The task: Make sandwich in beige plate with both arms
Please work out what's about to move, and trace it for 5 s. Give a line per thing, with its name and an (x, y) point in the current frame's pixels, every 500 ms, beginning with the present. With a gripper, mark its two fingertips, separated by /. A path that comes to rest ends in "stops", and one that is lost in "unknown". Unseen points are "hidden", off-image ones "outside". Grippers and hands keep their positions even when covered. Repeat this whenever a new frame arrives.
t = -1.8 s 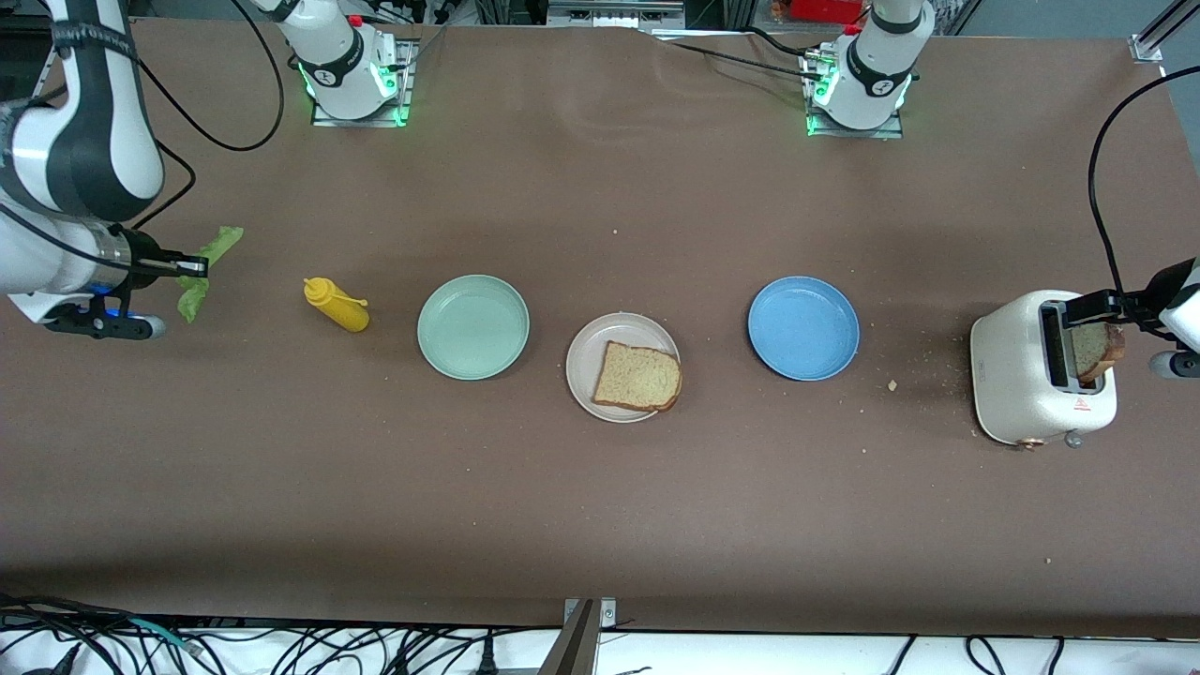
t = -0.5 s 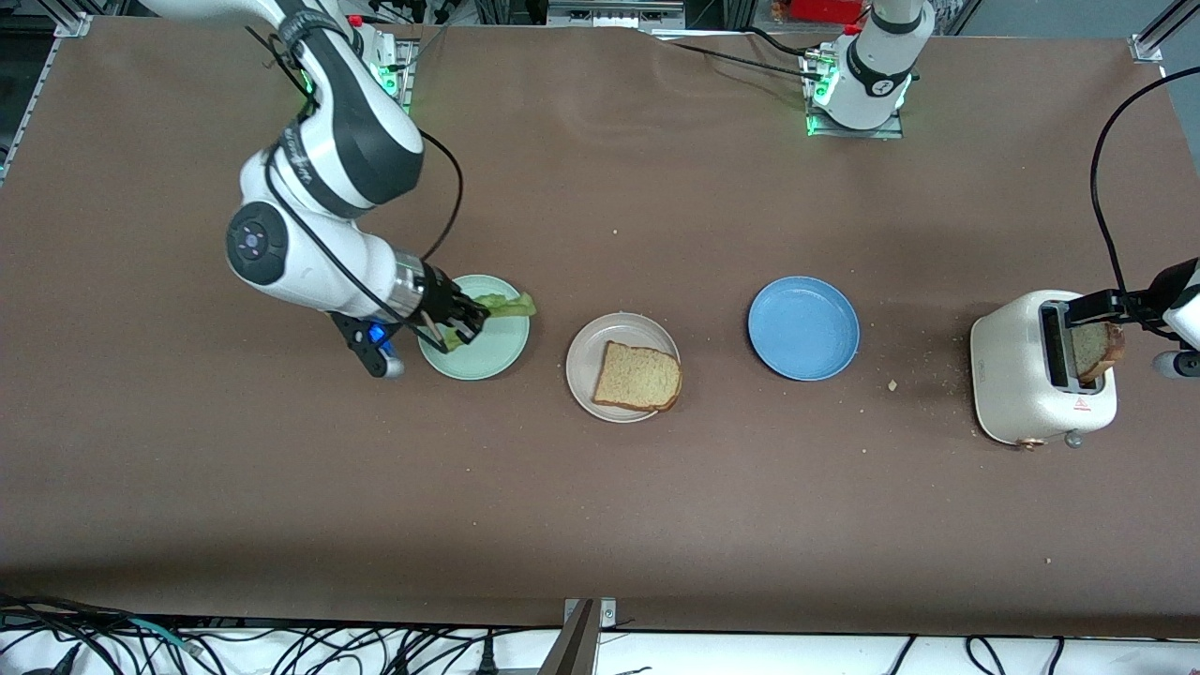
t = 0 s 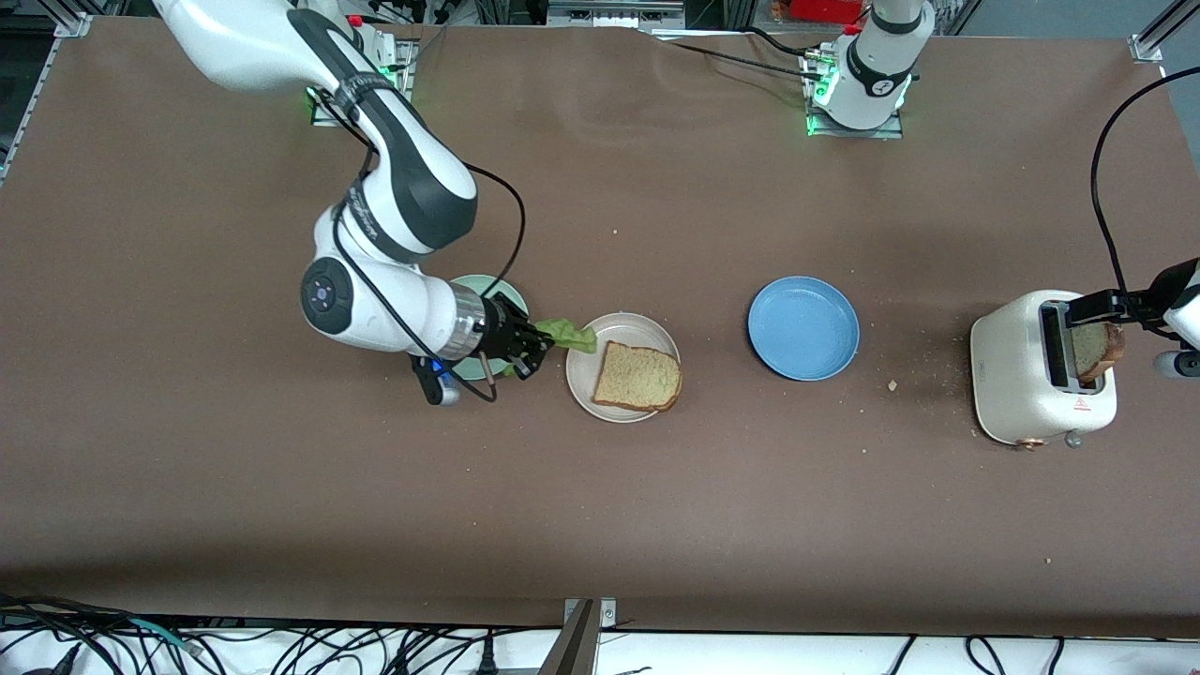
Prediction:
green lettuce leaf: (559, 337) (608, 345) (620, 349) (630, 354) (637, 360) (632, 370) (628, 380) stops
slice of bread: (1095, 349) (1095, 349) (1094, 346) (1094, 344) (1094, 340) (1101, 330) (1107, 321) (1097, 299) (1003, 286) (865, 290) (770, 309)
robot's left gripper: (1070, 320)/(1141, 322) (1070, 320)/(1141, 322) (1071, 320)/(1142, 322) (1107, 323)/(1176, 324) (1096, 338)/(1158, 339) (1095, 344)/(1116, 344) (1113, 325)/(1120, 325) (1135, 296)/(1141, 296) (1032, 277)/(1034, 279) (891, 296)/(891, 298) (802, 315)/(803, 316)
robot's right gripper: (547, 341)/(548, 344) (594, 347)/(595, 350) (614, 357)/(615, 360) (618, 363)/(618, 366) (626, 356)/(628, 366) (617, 340)/(630, 384) (614, 343)/(629, 392) (492, 319)/(528, 363) (294, 316)/(350, 343) (159, 319)/(226, 334) (112, 331)/(181, 333)

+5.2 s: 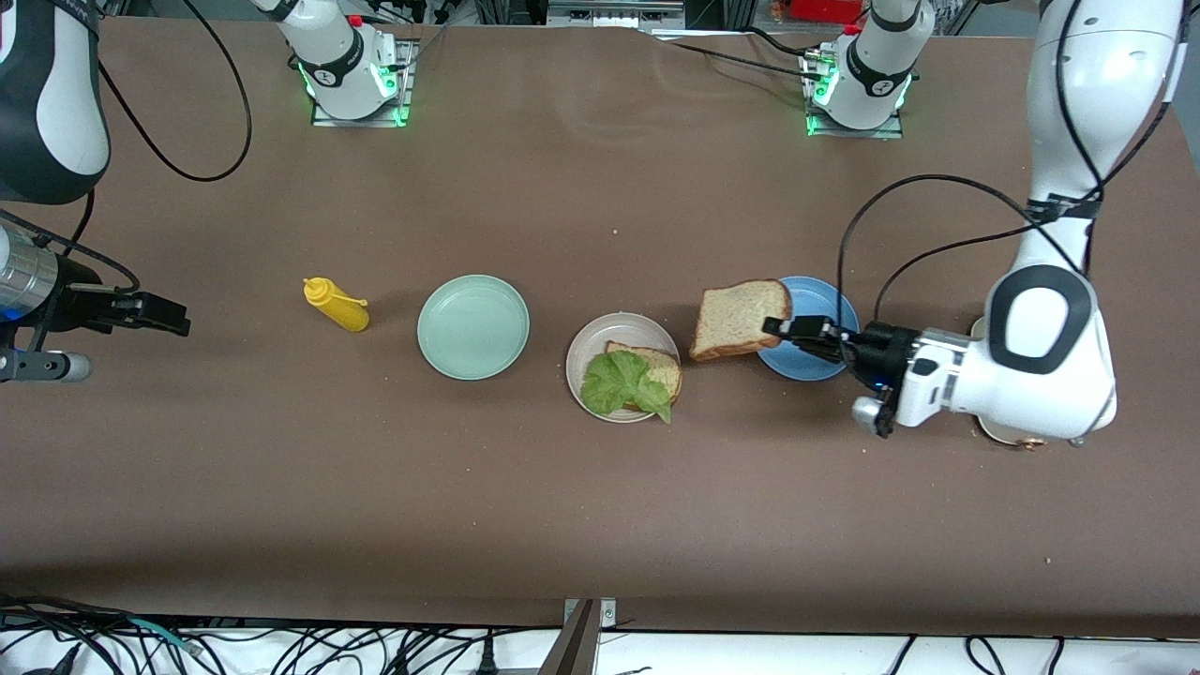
slice of bread: (741, 319) (667, 338) (647, 342) (633, 345) (639, 349) stops
robot's left gripper: (766, 322)/(767, 324) (683, 340)/(685, 342) (648, 345)/(651, 346) (645, 348)/(656, 351) (661, 360)/(688, 367) (691, 383)/(718, 386) (774, 395)/(817, 400) (879, 384)/(934, 390) (973, 345)/(1037, 348) (1006, 318)/(1073, 320) (1024, 294)/(1092, 294)

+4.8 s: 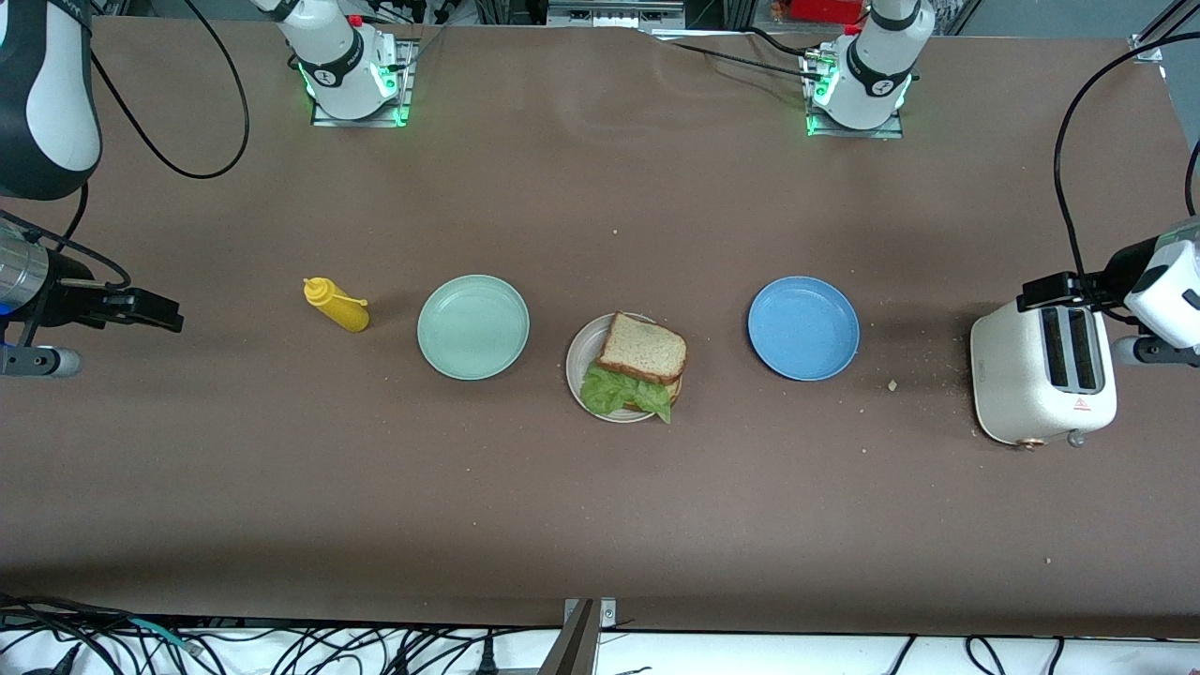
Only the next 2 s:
robot's left gripper: (1020, 304)/(1088, 304) (1043, 285)/(1113, 284) (1047, 272)/(1118, 271) (1043, 261)/(1118, 261) (1044, 231)/(1122, 234)

